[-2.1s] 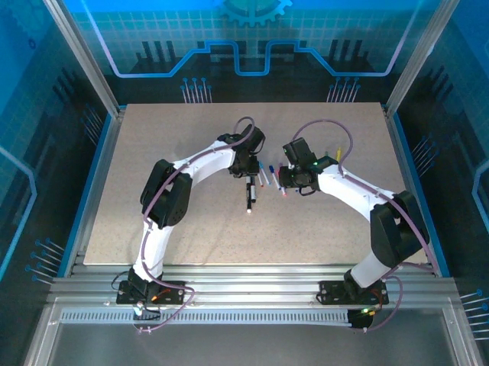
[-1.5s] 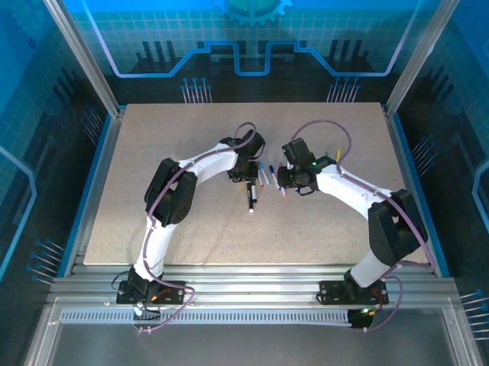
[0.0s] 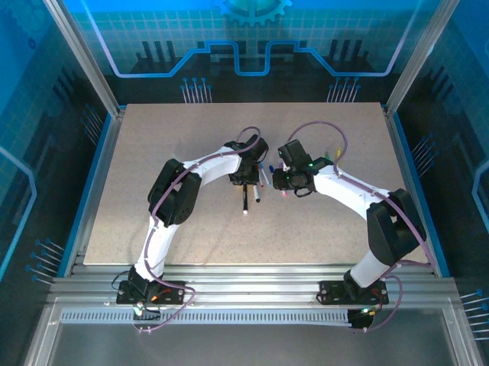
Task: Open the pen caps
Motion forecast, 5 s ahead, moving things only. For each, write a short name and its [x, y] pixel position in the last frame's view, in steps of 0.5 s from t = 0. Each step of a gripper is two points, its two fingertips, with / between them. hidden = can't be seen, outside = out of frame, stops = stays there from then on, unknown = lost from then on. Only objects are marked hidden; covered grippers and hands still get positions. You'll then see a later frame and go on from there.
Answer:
black marker with white end: [245, 195] [244, 195] [238, 181] [241, 180] [243, 179] [244, 180] [245, 180] [245, 182] [245, 183] [258, 201] [291, 184]
robot's left gripper: [241, 182]/[247, 181] [242, 181]/[243, 181] [236, 166]/[237, 166] [242, 163]/[243, 163] [242, 162]/[243, 162] [242, 162]/[243, 162] [241, 163]/[245, 163] [241, 164]/[245, 163] [241, 165]/[243, 164] [230, 153]/[233, 152] [218, 154]/[221, 153]
robot's right gripper: [277, 181]/[286, 181] [276, 183]/[284, 182] [250, 179]/[261, 180] [239, 178]/[249, 180] [239, 184]/[244, 185] [241, 185]/[242, 185] [242, 186]/[243, 186] [242, 186]/[244, 186] [242, 188]/[243, 188] [254, 220]/[255, 220] [291, 177]/[293, 178]

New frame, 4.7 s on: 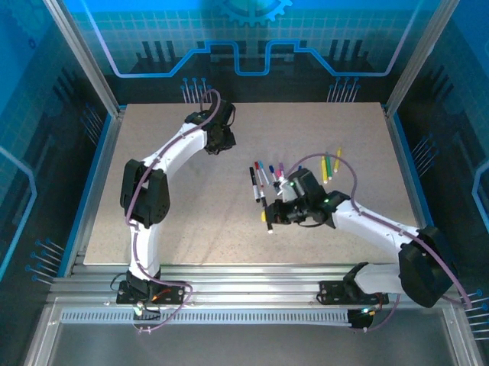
black marker with white end: [267, 213] [307, 164] [313, 166] [319, 169] hidden hidden hidden hidden hidden hidden hidden
robot's left gripper: [222, 146]/[225, 146] [213, 161]/[216, 160] [206, 172]/[209, 172] [204, 173]/[210, 173] [205, 171]/[211, 170] [215, 163]/[222, 162] [241, 164]/[248, 163] [245, 169]/[252, 168] [248, 175]/[254, 174] [247, 175]/[252, 174] [247, 174]/[249, 174]
robot's right gripper: [264, 217]/[265, 217] [304, 169]/[306, 169] [315, 165]/[317, 165] [319, 173]/[321, 173] [319, 175]/[326, 174] [307, 163]/[322, 161] [294, 177]/[309, 176] [291, 176]/[307, 174] [290, 176]/[305, 174] [286, 176]/[301, 175] [274, 184]/[288, 182]

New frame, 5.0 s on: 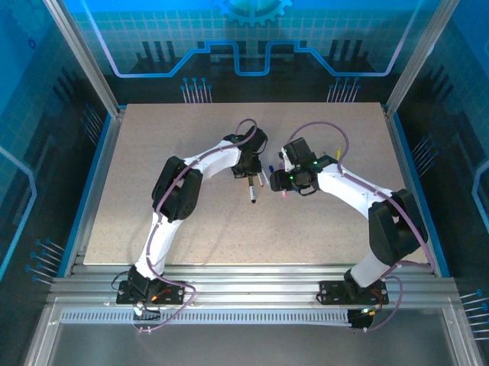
white marker with black end: [251, 187] [251, 181] [251, 184] [257, 178] [256, 179] [256, 180] [259, 187] [278, 206] [309, 173] [313, 174] [315, 178]
black pen cap: [250, 172] [248, 166] [250, 169] hidden hidden hidden hidden hidden hidden [216, 178] [216, 178]
robot's left gripper: [247, 174]/[249, 174] [247, 167]/[249, 166] [249, 170]/[251, 169] [253, 163]/[254, 162] [252, 163]/[255, 162] [250, 163]/[256, 161] [253, 165]/[254, 165] [234, 151]/[236, 150] [221, 176]/[223, 176] [214, 179]/[216, 179] [211, 179]/[218, 178]
robot's right gripper: [274, 184]/[288, 182] [260, 184]/[277, 184] [253, 182]/[268, 184] [252, 181]/[261, 183] [253, 181]/[254, 182] [252, 181]/[254, 182] [254, 185]/[255, 185] [276, 212]/[277, 212] [307, 176]/[309, 176] [313, 177]/[315, 177] [313, 179]/[318, 179]

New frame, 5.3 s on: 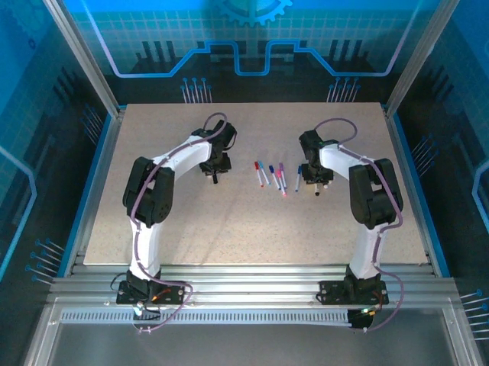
robot's left gripper: [212, 172]/[219, 171] [224, 166]/[233, 165] [249, 163]/[258, 162] [251, 165]/[259, 164] [250, 170]/[257, 169] [250, 167]/[256, 166] [252, 167]/[252, 167] [253, 165]/[253, 165] [256, 163]/[256, 163] [259, 162]/[259, 162] [254, 164]/[258, 163]
robot's right gripper: [313, 181]/[320, 180] [313, 176]/[322, 176] [301, 173]/[312, 173] [296, 173]/[307, 173] [294, 175]/[305, 175] [292, 175]/[302, 175] [286, 177]/[296, 178] [264, 175]/[273, 177] [256, 176]/[262, 178] [258, 180]/[258, 180] [256, 182]/[257, 182]

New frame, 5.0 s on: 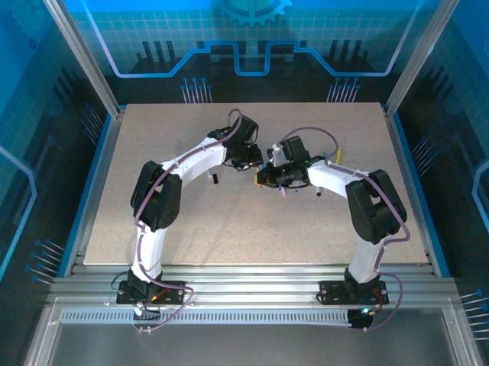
thin white pen with red end: [258, 174] [256, 174] [240, 154] [247, 164] [254, 171] [256, 163] [256, 155] [255, 159] [255, 166] [255, 177] [258, 209]
robot's left gripper: [254, 164]/[258, 163] [254, 164]/[256, 164] [247, 152]/[249, 151] [242, 154]/[244, 153] [256, 161]/[257, 161] [253, 160]/[255, 160] [245, 138]/[247, 137] [254, 150]/[256, 149] [258, 157]/[260, 156] [257, 160]/[259, 160] [235, 142]/[235, 142]
robot's right gripper: [256, 182]/[257, 182] [254, 182]/[254, 182] [259, 217]/[259, 217] [267, 204]/[269, 204] [253, 175]/[262, 177] [252, 174]/[252, 175] [253, 207]/[253, 207] [257, 172]/[263, 174] [252, 169]/[252, 169] [254, 181]/[255, 181] [257, 207]/[258, 207]

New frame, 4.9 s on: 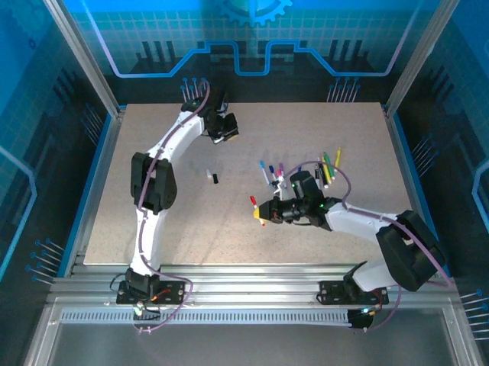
thin white pen with red end: [258, 213] [258, 192] [253, 176] [250, 174] [246, 153] [249, 155] [253, 163] [257, 172] [261, 185] [264, 199] [282, 186]
red pen cap: [253, 201] [252, 180] [248, 165] [248, 162] [243, 142] [246, 144] [251, 152] [253, 157] [245, 154] [238, 151] [227, 152]
robot's left gripper: [235, 136]/[235, 136] [232, 152]/[240, 148] [249, 162]/[257, 158] [251, 159]/[253, 158] [246, 133]/[248, 132] [249, 150]/[251, 149] [260, 153]/[262, 152] [260, 154]/[262, 154] [258, 153]/[260, 152] [239, 143]/[241, 142] [225, 163]/[228, 163]
robot's right gripper: [255, 215]/[256, 215] [256, 192]/[257, 192] [249, 178]/[250, 178] [248, 176]/[249, 176] [247, 225]/[248, 225] [253, 191]/[259, 193] [250, 178]/[254, 178] [251, 169]/[255, 171] [251, 173]/[252, 173] [256, 214]/[257, 214] [295, 173]/[296, 174]

